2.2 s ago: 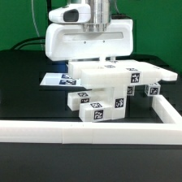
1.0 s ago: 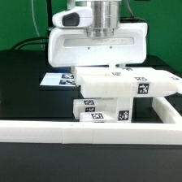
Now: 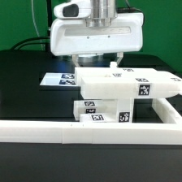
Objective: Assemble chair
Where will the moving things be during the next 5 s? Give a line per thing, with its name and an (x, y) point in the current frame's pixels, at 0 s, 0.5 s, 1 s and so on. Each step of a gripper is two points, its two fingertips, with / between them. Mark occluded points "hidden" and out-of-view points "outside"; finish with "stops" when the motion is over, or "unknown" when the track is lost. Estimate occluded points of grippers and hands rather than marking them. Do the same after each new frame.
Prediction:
gripper: (83, 74)/(111, 72) (114, 73)/(142, 72) (128, 72)/(155, 72) (139, 75)/(165, 74) (146, 76)/(172, 75) (146, 78)/(171, 77) (143, 81)/(168, 81) (141, 85)/(166, 86) (145, 88)/(158, 88) (146, 87)/(156, 87) (144, 65)/(155, 64)

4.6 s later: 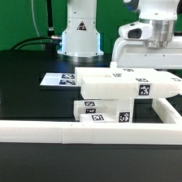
white cube nut with tags: hidden (147, 56) (140, 46) (129, 49) (118, 53) (115, 51) (116, 54) (119, 60) (121, 61) (121, 62) (125, 63)
gripper: (145, 86)/(155, 86) (142, 60)/(154, 59) (132, 47)/(145, 46) (124, 49)/(136, 48) (106, 55)/(119, 53) (106, 54)/(119, 52) (97, 54)/(111, 52) (103, 59)/(117, 57) (108, 61)/(122, 59) (110, 60)/(124, 58) (115, 64)/(128, 62)

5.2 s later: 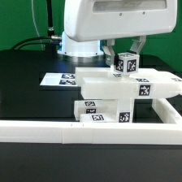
white cube nut with tags: (127, 64) (125, 65) (127, 63) (128, 64) (128, 63) (124, 64) (125, 64) (127, 63) (126, 56) (124, 60) (123, 62)
gripper: (115, 64)/(129, 62) (114, 64)/(127, 63) (115, 63)/(129, 61) (117, 64)/(131, 62) (116, 63)/(130, 62) (113, 64)/(126, 62) (115, 63)/(128, 62) (115, 63)/(129, 61) (115, 54)/(129, 53) (111, 59)/(124, 58) (111, 62)/(125, 61)

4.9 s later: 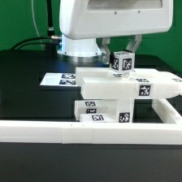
white cube nut with tags: (122, 62) (125, 63) (126, 65) (126, 67) (125, 68) stops
gripper: (111, 62)/(125, 60) (114, 63)/(127, 62) (116, 65)/(129, 63) (115, 68)/(128, 66) (114, 68)/(128, 66) (103, 69)/(133, 65) (102, 46)/(135, 45) (98, 47)/(131, 48) (101, 54)/(135, 51) (103, 58)/(137, 54) (105, 69)/(139, 64)

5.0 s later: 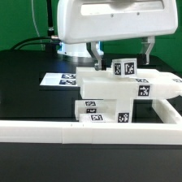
white cube nut with tags: (124, 68) (123, 68) (123, 68) (123, 68) (125, 68) (127, 69) (128, 69) stops
gripper: (105, 69)/(139, 64) (112, 73)/(133, 70) (115, 72)/(130, 71) (116, 72)/(132, 71) (118, 71)/(131, 72) (120, 71)/(132, 72) (110, 70)/(146, 70) (108, 71)/(148, 69) (109, 73)/(144, 71) (113, 76)/(138, 73) (119, 75)/(132, 74)

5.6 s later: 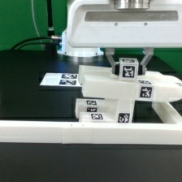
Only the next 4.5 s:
white chair assembly: (126, 93) (128, 94) (130, 95) (134, 95) stops
white cube nut with tags: (129, 69) (128, 70) (129, 70) (132, 70) (136, 71) (136, 71) (136, 71) (136, 71) (136, 71) (135, 71)
gripper: (120, 74)/(136, 74) (120, 74)/(135, 75) (122, 74)/(135, 76) (126, 74)/(136, 76) (130, 74)/(137, 76) (122, 72)/(148, 76) (118, 72)/(155, 74) (115, 77)/(153, 75) (122, 78)/(144, 75) (126, 77)/(140, 76)

